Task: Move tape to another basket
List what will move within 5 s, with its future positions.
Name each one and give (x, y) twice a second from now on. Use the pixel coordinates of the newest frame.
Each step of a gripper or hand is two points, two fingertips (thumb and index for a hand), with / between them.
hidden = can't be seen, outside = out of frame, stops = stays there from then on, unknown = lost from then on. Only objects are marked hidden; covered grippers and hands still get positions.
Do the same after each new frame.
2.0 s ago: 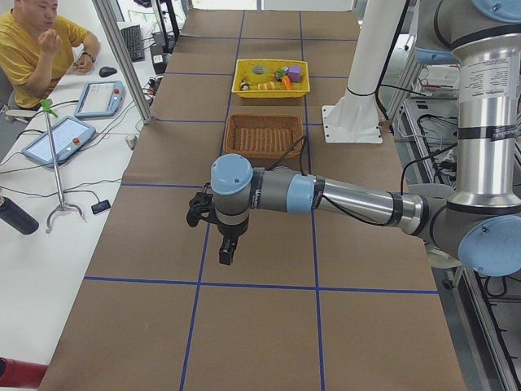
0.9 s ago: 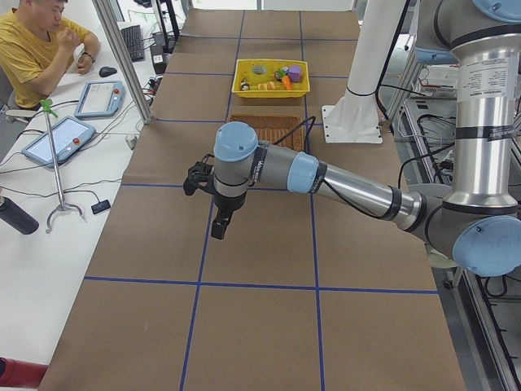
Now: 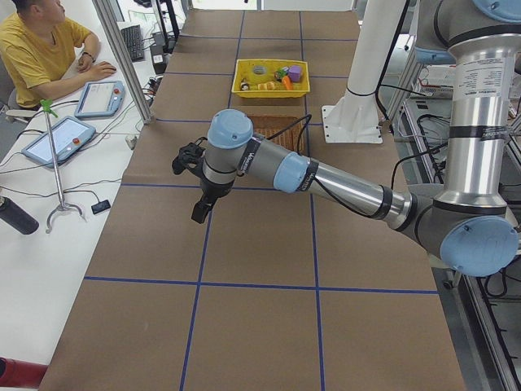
yellow tape roll: (259, 72) (259, 72) (259, 72) (259, 72) (253, 64) (245, 55) (238, 46) (234, 48) (230, 50) hidden hidden
hand on the left: (104, 65)/(116, 69) (104, 65)/(116, 69) (104, 65)/(116, 69) (104, 65)/(116, 69) (104, 65)/(116, 69) (104, 65)/(116, 69) (103, 64)/(114, 68) (64, 43)/(69, 40) (29, 23)/(27, 14) (36, 26)/(33, 15) (42, 28)/(39, 16)
hand on the right: (78, 64)/(78, 69) (75, 57)/(79, 64) (72, 51)/(81, 59) (119, 31)/(129, 31) (119, 32)/(129, 31) (113, 36)/(122, 36) (107, 40)/(115, 41) (88, 51)/(93, 54) (70, 62)/(72, 68) stops
robot's left gripper: (200, 220)/(217, 196) (200, 220)/(217, 197) (200, 221)/(217, 198) (200, 222)/(217, 199) (200, 223)/(217, 199) (200, 224)/(217, 200) (194, 212)/(213, 190) (185, 175)/(205, 155) (195, 141)/(213, 122) (204, 107)/(221, 88) (214, 94)/(228, 75)
robot's right gripper: (246, 2)/outside (245, 29)/(238, 23) (250, 54)/(242, 47) (252, 67)/(244, 59) (254, 72)/(247, 66) (250, 66)/(248, 64) (235, 43)/(233, 41) (226, 38)/(225, 37) (227, 47)/(226, 45) (229, 62)/(228, 60) (233, 71)/(232, 70)

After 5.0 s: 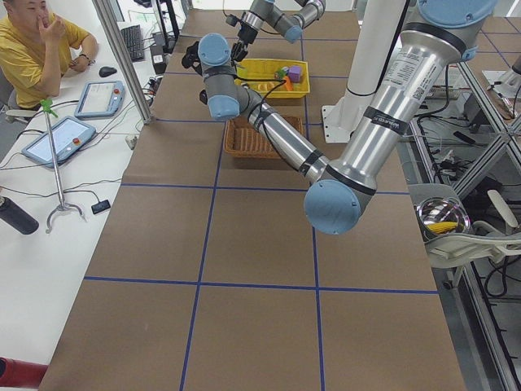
hand on the left: (42, 29)/(39, 16) (41, 28)/(39, 16) (39, 27)/(38, 15) (39, 27)/(39, 15) (39, 26)/(39, 15) (42, 28)/(44, 19) (48, 30)/(53, 25) (61, 34)/(68, 34) (75, 48)/(82, 51) (85, 64)/(94, 68) (86, 64)/(94, 68)
hand on the right: (70, 62)/(72, 68) (71, 64)/(72, 69) (71, 66)/(72, 71) (72, 66)/(72, 72) (72, 66)/(72, 72) (72, 66)/(72, 72) (73, 65)/(73, 71) (77, 63)/(77, 68) (80, 62)/(81, 68) stops
robot's left gripper: (213, 94)/(227, 75) (223, 92)/(236, 73) (233, 88)/(245, 69) (235, 88)/(247, 69) (239, 87)/(248, 71) (240, 86)/(247, 74) (240, 91)/(246, 79) (243, 103)/(246, 90) (249, 118)/(250, 106) (251, 129)/(252, 118) (249, 138)/(253, 120)
robot's right gripper: (233, 71)/(231, 70) (237, 75)/(235, 74) (240, 77)/(239, 76) (242, 77)/(240, 76) (244, 76)/(241, 75) (250, 71)/(242, 70) (236, 59)/(232, 55) (221, 39)/(220, 32) (225, 17)/(223, 9) (230, 8)/(228, 1) (231, 8)/(229, 1)

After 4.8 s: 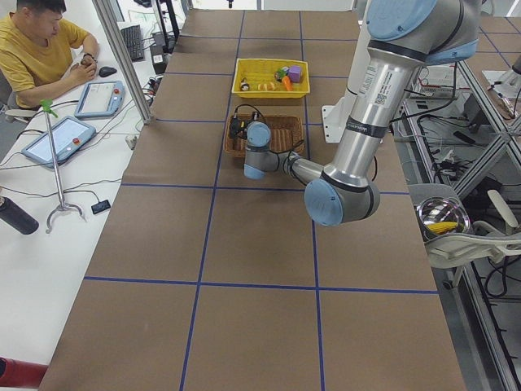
robot's left gripper: (251, 135)/(253, 120) (237, 138)/(243, 118) (200, 149)/(210, 129) (168, 187)/(183, 168) (166, 242)/(185, 220) (192, 276)/(207, 249) (197, 280)/(211, 253) (198, 281)/(212, 254) (200, 283)/(213, 255) (201, 284)/(214, 257) (210, 295)/(223, 266)
robot's right gripper: (231, 8)/(228, 1) (232, 8)/(230, 1) (235, 8)/(234, 1) (238, 8)/(237, 0) (242, 7)/(241, 0) (246, 7)/outside stops

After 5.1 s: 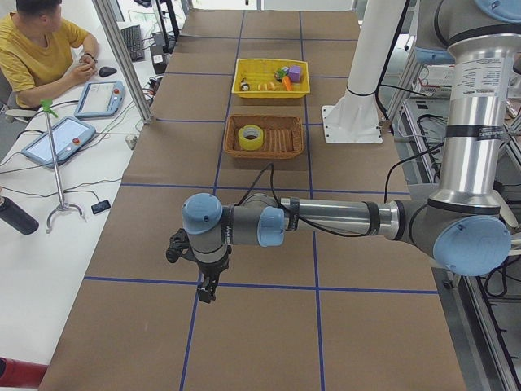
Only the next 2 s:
hand on the left: (85, 65)/(94, 68) (84, 65)/(93, 67) (84, 64)/(92, 67) (78, 65)/(85, 65) (69, 67)/(74, 64)
hand on the right: (82, 62)/(86, 68) (81, 62)/(85, 68) (80, 61)/(83, 68) (78, 61)/(79, 67) (77, 62)/(73, 65)

